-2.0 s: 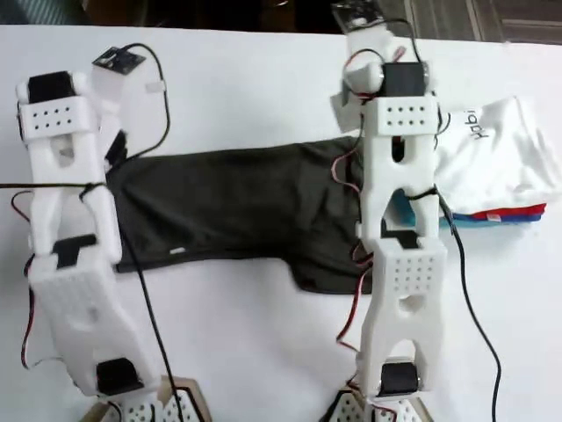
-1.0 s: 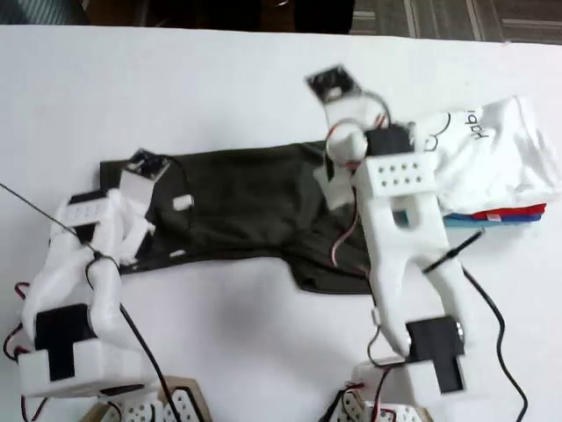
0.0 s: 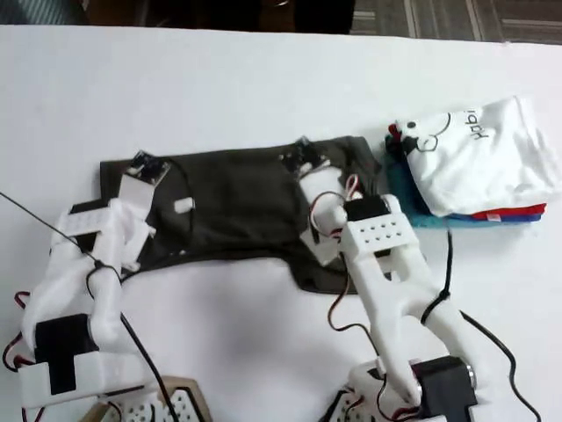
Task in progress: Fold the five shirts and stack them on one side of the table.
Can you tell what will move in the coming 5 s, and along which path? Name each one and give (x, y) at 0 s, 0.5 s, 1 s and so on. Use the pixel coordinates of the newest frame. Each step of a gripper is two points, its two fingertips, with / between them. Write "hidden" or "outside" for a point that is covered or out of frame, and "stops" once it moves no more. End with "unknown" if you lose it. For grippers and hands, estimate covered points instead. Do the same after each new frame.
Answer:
right gripper: (328, 253)/(343, 245) (326, 251)/(335, 245) (323, 254)/(334, 247) (320, 256)/(332, 249) (319, 270)/(332, 262) (318, 281)/(333, 271) (322, 281)/(336, 272) (329, 291)/(339, 283) (331, 275)/(341, 268) (344, 219)/(353, 214) (357, 162)/(366, 160)

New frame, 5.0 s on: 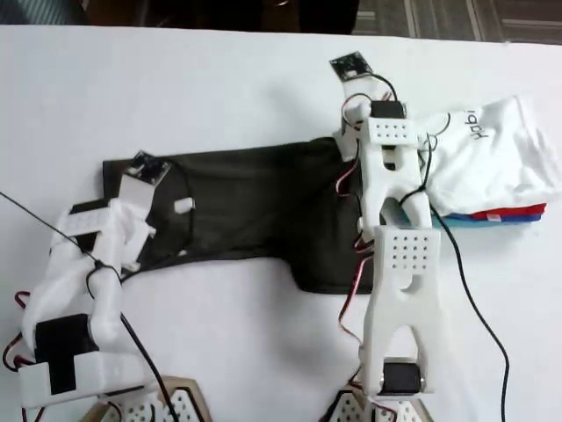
right gripper: (357, 162)/(366, 160) (359, 157)/(367, 156) (353, 166)/(363, 163) (342, 184)/(356, 179) (334, 216)/(348, 207) (327, 257)/(340, 243) (321, 298)/(331, 279) (318, 294)/(327, 274) (321, 289)/(328, 275) (327, 281)/(332, 273) (325, 250)/(331, 242)

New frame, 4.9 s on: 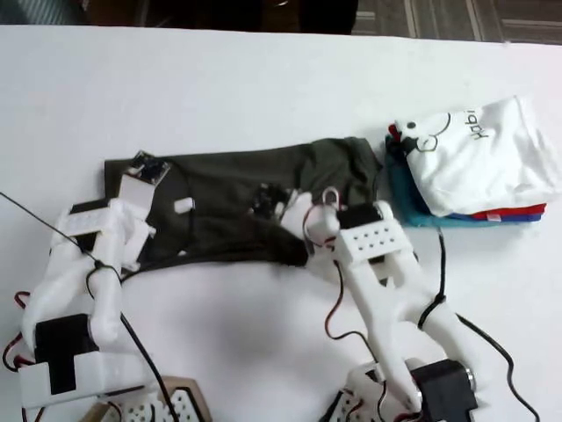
dark olive shirt: (247, 208) (241, 201) stops
left gripper: (136, 251)/(124, 251) (136, 251)/(124, 251) (136, 251)/(124, 251) (136, 251)/(124, 251) (136, 251)/(124, 251) (136, 251)/(124, 251) (136, 251)/(124, 251) (136, 251)/(124, 251) (135, 244)/(120, 245) (130, 227)/(109, 230) (127, 213)/(96, 220)
right gripper: (327, 264)/(332, 256) (321, 195)/(326, 188) (320, 179)/(324, 172) (328, 154)/(335, 148) (324, 178)/(337, 166) (296, 210)/(311, 198) (316, 244)/(330, 234) (347, 278)/(361, 272) (365, 299)/(379, 295) stops

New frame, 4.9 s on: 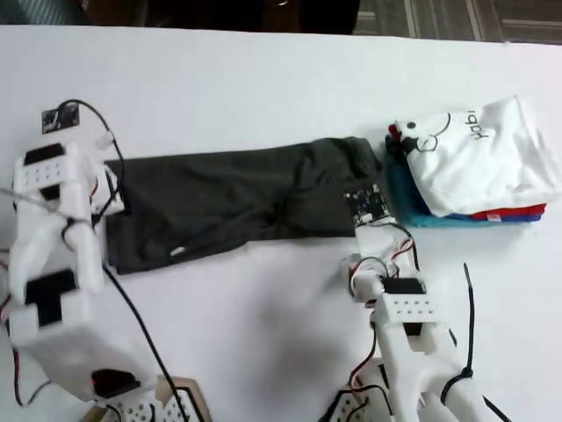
dark olive shirt: (240, 200) (240, 200) (240, 200) (212, 207) (184, 214) (177, 216) (175, 217) (173, 217) (130, 229) (153, 224) (185, 218)
left gripper: (126, 214)/(95, 221) (131, 213)/(101, 220) (128, 215)/(120, 217) (95, 224)/(88, 227) (62, 234)/(55, 237) (57, 236)/(41, 242) (52, 241)/(32, 247) (49, 242)/(37, 247) (4, 256)/(0, 260) (54, 199)/(47, 203) (156, 184)/(149, 184)

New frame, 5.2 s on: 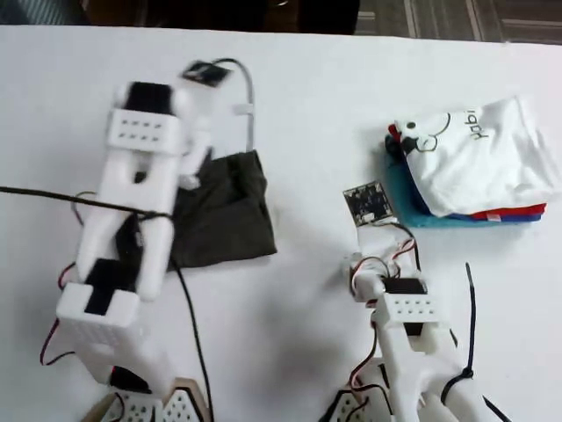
left gripper: (198, 178)/(190, 177) (216, 173)/(208, 171) (235, 168)/(227, 165) (227, 160)/(216, 158) (202, 150)/(186, 150) (157, 148)/(137, 150) (54, 188)/(37, 196) (46, 278)/(33, 286) (69, 313)/(56, 319) (79, 321)/(66, 327) (79, 322)/(66, 328)
right gripper: (365, 299)/(379, 295) (365, 299)/(379, 295) (365, 299)/(379, 295) (365, 299)/(379, 295) (365, 299)/(379, 295) (365, 299)/(379, 295) (363, 292)/(377, 287) (342, 256)/(358, 249) (269, 223)/(287, 210) (208, 213)/(225, 198) (199, 219)/(212, 207)

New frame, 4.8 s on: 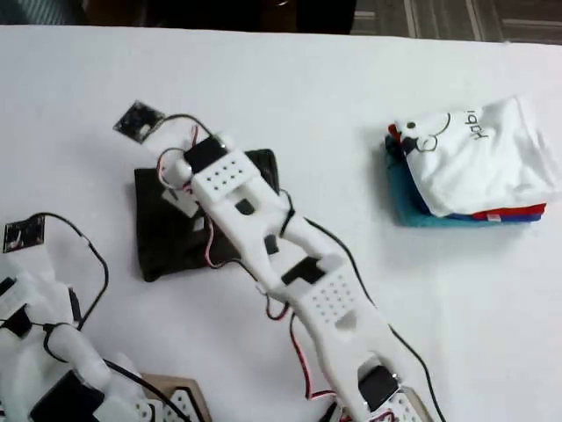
right gripper: (195, 216)/(212, 201) (205, 222)/(212, 215) (235, 245)/(243, 239) (235, 229)/(249, 218) (260, 236)/(269, 229) (261, 209)/(270, 204) (262, 183)/(272, 178) (252, 171)/(267, 164) (239, 210)/(250, 204) (242, 220)/(253, 214) (242, 215)/(252, 209)

